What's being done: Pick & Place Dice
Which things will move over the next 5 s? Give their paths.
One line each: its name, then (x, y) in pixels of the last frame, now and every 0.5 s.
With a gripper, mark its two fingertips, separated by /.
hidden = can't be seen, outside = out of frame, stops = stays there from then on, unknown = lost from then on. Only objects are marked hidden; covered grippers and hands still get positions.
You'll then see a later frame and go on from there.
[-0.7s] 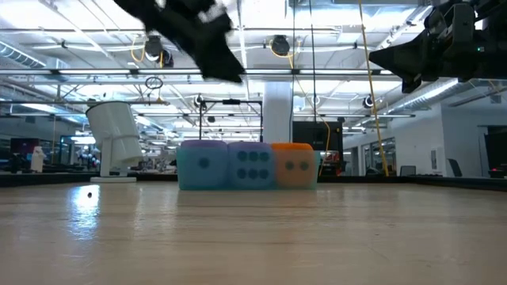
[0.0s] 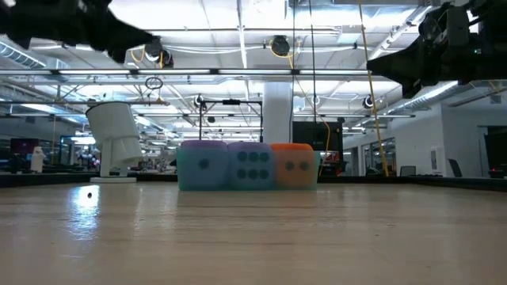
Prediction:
robot's left gripper: (153, 35)/(153, 35) (134, 58)/(134, 58) (135, 91)/(135, 91) stops
robot's right gripper: (368, 64)/(368, 64) (376, 75)/(376, 75) (374, 96)/(374, 96) stops

